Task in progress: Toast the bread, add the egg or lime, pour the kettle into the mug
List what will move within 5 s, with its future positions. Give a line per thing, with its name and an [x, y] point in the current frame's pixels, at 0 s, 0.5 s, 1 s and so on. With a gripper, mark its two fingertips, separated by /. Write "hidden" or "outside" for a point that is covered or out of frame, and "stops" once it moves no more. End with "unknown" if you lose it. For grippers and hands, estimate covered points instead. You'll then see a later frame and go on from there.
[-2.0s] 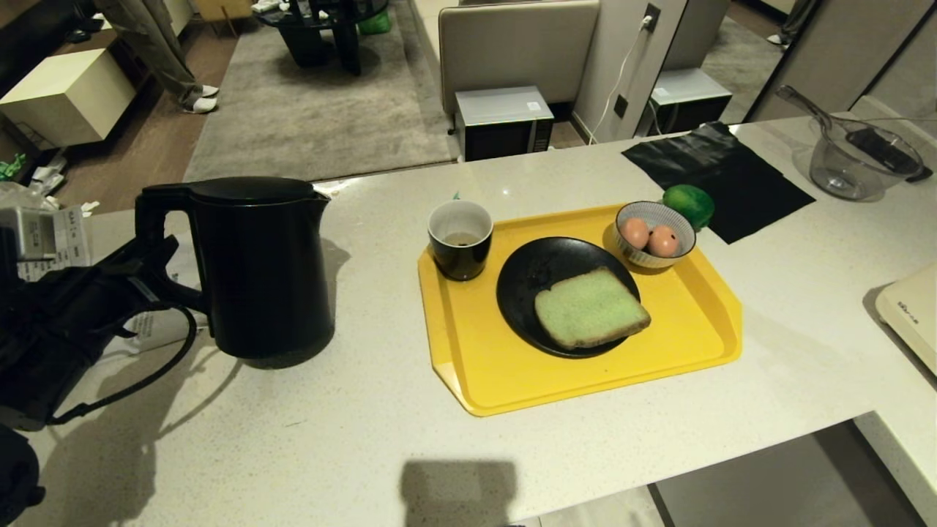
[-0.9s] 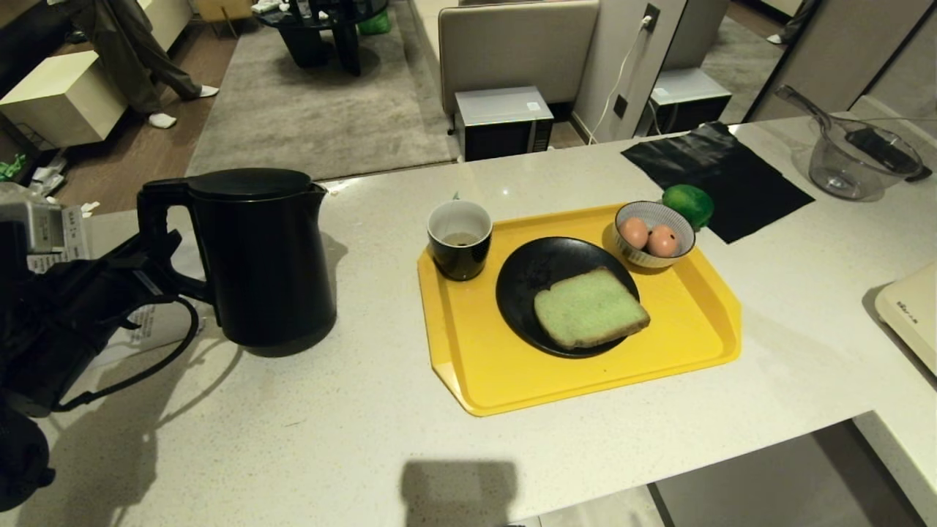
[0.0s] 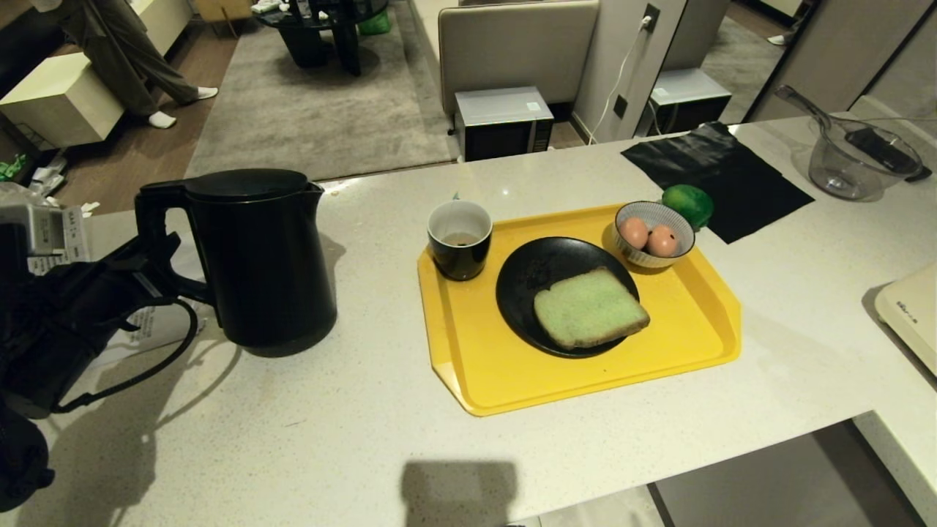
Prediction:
robot's left gripper: [159, 236]/[173, 235] [153, 238]/[183, 236] [144, 245]/[201, 241] [158, 263]/[217, 260] [177, 268]/[180, 268] [148, 207]/[150, 207] [131, 81]/[133, 81] [153, 49]/[154, 49] [192, 113]/[193, 112] [208, 160]/[209, 158] [240, 207]/[241, 206]

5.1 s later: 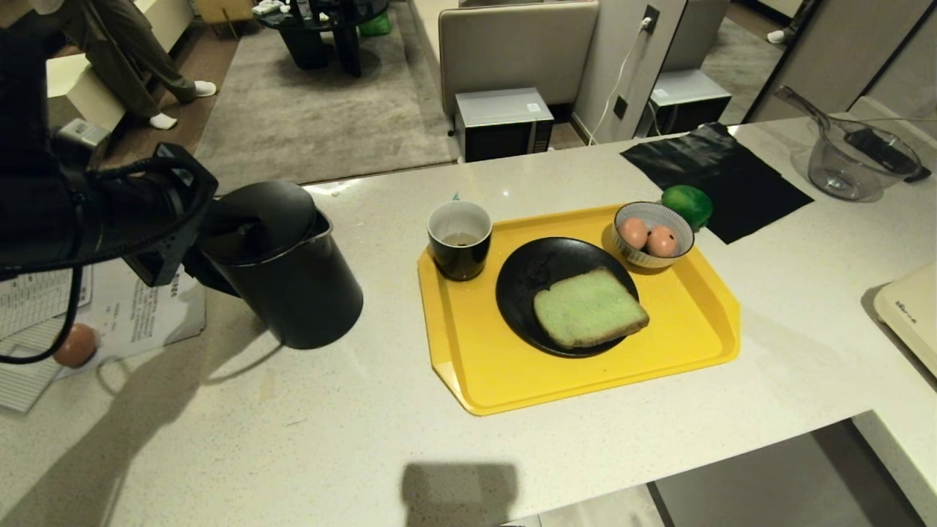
robot's left gripper: [251, 218]/[252, 217] [273, 232]/[274, 231] [233, 141]/[234, 140] [90, 17]/[92, 16] outside outside outside outside outside outside outside

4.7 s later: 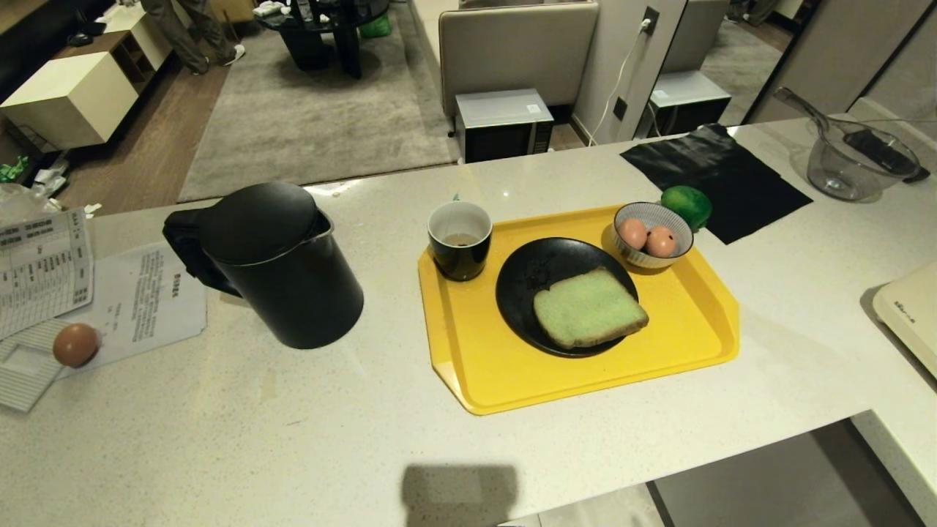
black electric kettle: [271, 263] [271, 263] [271, 263] [267, 265] [261, 266] [296, 257] [409, 235] [442, 231] stops
yellow tray: [577, 307] [577, 307] [577, 307] [571, 307] [566, 306] [595, 310] [693, 331] [722, 341] stops
dark mug with white interior: [460, 240] [460, 240] [460, 240] [456, 241] [450, 242] [479, 240] [577, 243] [608, 246] stops
black plate: [568, 297] [568, 297] [568, 297] [563, 297] [558, 296] [585, 300] [679, 322] [709, 331] stops
slice of toast: [590, 309] [590, 309] [590, 309] [584, 309] [580, 308] [607, 312] [703, 338] [733, 348] stops
striped bowl with two eggs: [653, 236] [653, 236] [653, 236] [647, 236] [642, 233] [673, 241] [784, 276] [818, 288] stops

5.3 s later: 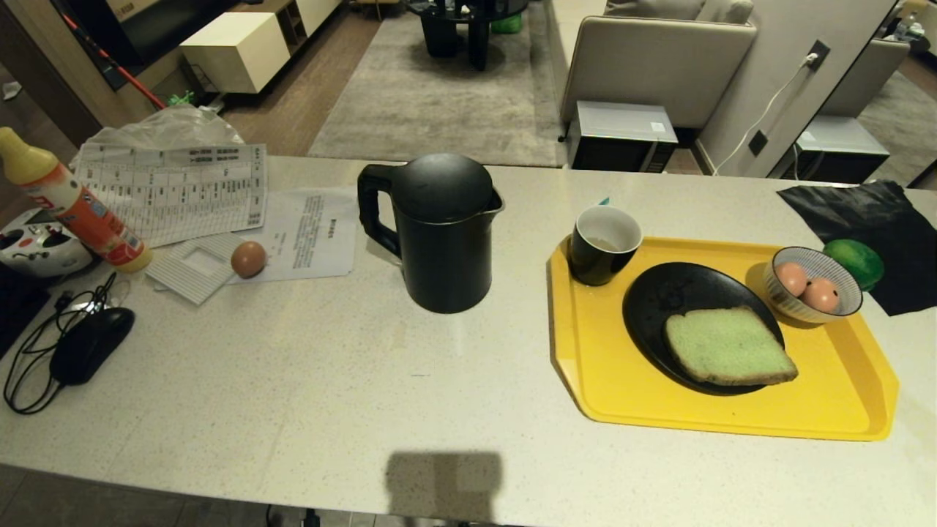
robot's right gripper: outside outside outside outside outside outside [863, 433]/[864, 432] [842, 467]/[842, 466] [806, 465]/[806, 464] [792, 468]/[793, 467] [774, 464]/[775, 463]

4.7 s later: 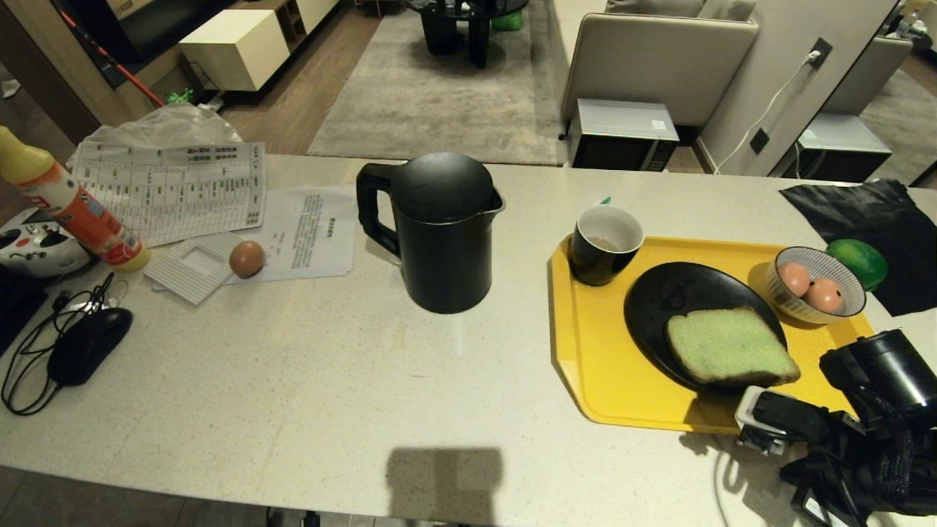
yellow tray: [717, 338] [717, 338] [716, 338] [715, 337] [712, 332] [707, 320] [704, 315] [702, 310] stops
dark mug with white interior: [603, 244] [603, 244] [602, 244] [601, 244] [599, 240] [596, 229] [595, 222] [595, 216] stops
black plate: [704, 328] [703, 328] [702, 328] [701, 327] [698, 322] [691, 310] [688, 303] [686, 296] stops
slice of toast: [729, 347] [728, 346] [727, 346] [725, 345] [721, 339] [712, 327] [709, 320] [705, 313] stops
striped bowl with two eggs: [813, 285] [811, 285] [810, 284] [809, 284] [806, 280] [799, 273] [796, 268] stops
robot's right gripper: [785, 471]/[786, 470] [762, 453]/[763, 452] [748, 446]/[749, 445] [738, 448]/[739, 447] [722, 430]/[723, 429] [712, 426]/[713, 424] [700, 404]/[701, 403] [706, 419]/[707, 418] [743, 451]/[744, 450] [825, 436]/[827, 435] [926, 386]/[928, 385]

